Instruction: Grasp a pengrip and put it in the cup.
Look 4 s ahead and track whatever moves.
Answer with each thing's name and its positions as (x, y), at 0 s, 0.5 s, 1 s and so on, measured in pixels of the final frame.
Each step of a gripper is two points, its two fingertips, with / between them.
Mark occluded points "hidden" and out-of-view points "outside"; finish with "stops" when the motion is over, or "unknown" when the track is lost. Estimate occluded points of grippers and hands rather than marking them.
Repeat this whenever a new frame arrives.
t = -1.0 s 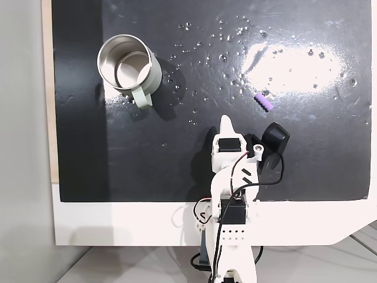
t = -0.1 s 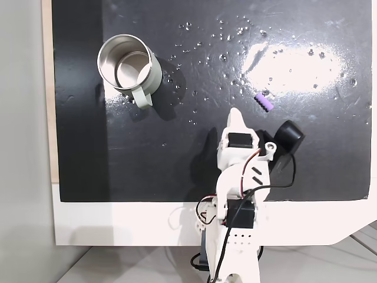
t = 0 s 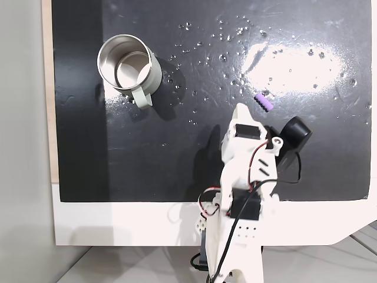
purple pen grip: (264, 102) hidden (264, 102) hidden (266, 102) (227, 74) hidden hidden hidden
gripper: (241, 110)/(241, 110) (257, 111)/(264, 99) (261, 112)/(273, 96) (265, 109)/(276, 95) (267, 105)/(268, 105) (239, 81)/(239, 81) (171, 54)/(171, 54) (133, 57)/(133, 57) (124, 61)/(115, 33)

